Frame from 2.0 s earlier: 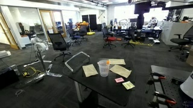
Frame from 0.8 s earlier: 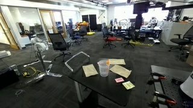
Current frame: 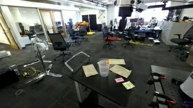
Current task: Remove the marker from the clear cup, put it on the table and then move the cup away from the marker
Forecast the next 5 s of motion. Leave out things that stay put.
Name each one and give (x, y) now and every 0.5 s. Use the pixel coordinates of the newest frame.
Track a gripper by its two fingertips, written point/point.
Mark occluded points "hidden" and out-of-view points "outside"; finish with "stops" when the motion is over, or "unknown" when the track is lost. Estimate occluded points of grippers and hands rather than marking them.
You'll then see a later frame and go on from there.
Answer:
gripper: (122, 34)/(120, 38) (116, 37)/(118, 41) (113, 43)/(116, 48) (111, 50)/(114, 56) (111, 51)/(114, 56) (108, 54)/(111, 59) (106, 56)/(108, 59) (106, 57)/(108, 60) (107, 59)/(108, 62) (107, 60)/(108, 63) (107, 61)/(108, 63)

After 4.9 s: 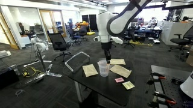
orange marker: (106, 68) (106, 68) (106, 64) (110, 59) (114, 53) (119, 51) (120, 58) (116, 66) (114, 70) (113, 74) (110, 77)
gripper: (107, 61)/(108, 63) (107, 62)/(108, 63) (107, 58)/(107, 59) (109, 48)/(110, 49) (114, 40)/(115, 41) (120, 43)/(121, 44) (121, 49)/(122, 50) (117, 57)/(119, 58) (114, 62)/(117, 63) (113, 65)/(115, 65) (111, 68)/(114, 68)

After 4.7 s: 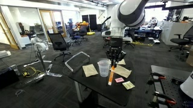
orange marker: (112, 76) (109, 78) (107, 81) (106, 81) stops
gripper: (112, 66)/(114, 67) (110, 69)/(112, 70) (108, 72)/(110, 73) (107, 71)/(110, 72) (103, 67)/(112, 71) (100, 62)/(111, 67) (101, 56)/(108, 62) (103, 57)/(110, 62) (106, 60)/(113, 65) (106, 63)/(113, 69) (103, 68)/(108, 72)

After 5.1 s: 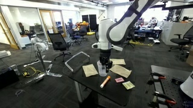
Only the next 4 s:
clear plastic cup: (103, 68) (101, 66) (100, 64) (102, 61) (104, 60) stops
gripper: (103, 69)/(107, 72) (102, 69)/(102, 69) (101, 64)/(101, 64) (102, 60)/(103, 60) (105, 60)/(105, 60) (105, 60)/(105, 61) (103, 54)/(104, 58) (105, 46)/(106, 51) (111, 40)/(114, 44)

